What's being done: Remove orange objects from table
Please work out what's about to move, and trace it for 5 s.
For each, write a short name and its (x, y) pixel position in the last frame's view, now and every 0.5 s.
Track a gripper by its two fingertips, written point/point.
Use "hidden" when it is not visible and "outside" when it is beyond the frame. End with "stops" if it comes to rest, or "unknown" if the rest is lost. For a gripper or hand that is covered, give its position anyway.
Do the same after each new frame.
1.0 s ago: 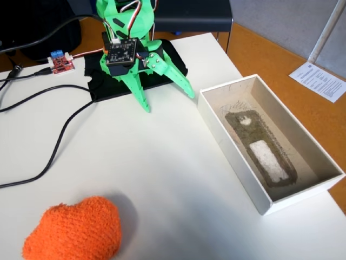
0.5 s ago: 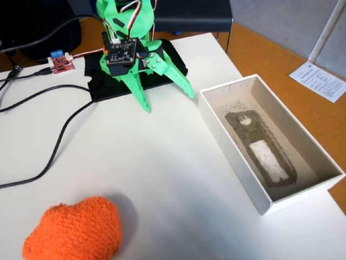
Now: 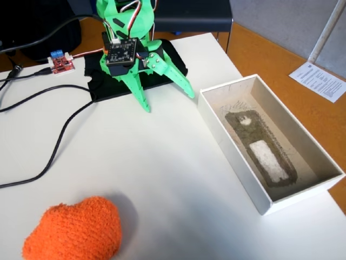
fuzzy orange sock: (74, 233) (74, 233) (74, 233) (74, 233) (74, 233) (73, 232) (68, 229) (59, 220) (54, 210) (120, 185) (323, 34)
green gripper: (149, 112)/(193, 97) (149, 112)/(193, 97) (149, 112)/(193, 97) (147, 113)/(192, 97) (123, 128)/(188, 109) (78, 177)/(161, 170) (53, 216)/(117, 236) (45, 211)/(84, 234) (47, 206)/(57, 210) (118, 175)/(131, 179) (338, 39)/(339, 29)

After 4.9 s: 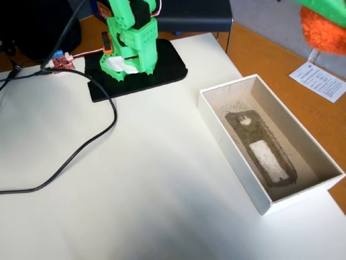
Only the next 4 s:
fuzzy orange sock: (328, 27) (303, 60) (283, 87) (281, 89) hidden hidden hidden hidden hidden
green gripper: (345, 31)/(345, 23) (304, 68)/(311, 56) (270, 97)/(282, 83) (268, 100)/(280, 86) outside outside (128, 137)/(196, 107) (133, 114)/(189, 95) (132, 114)/(184, 99)

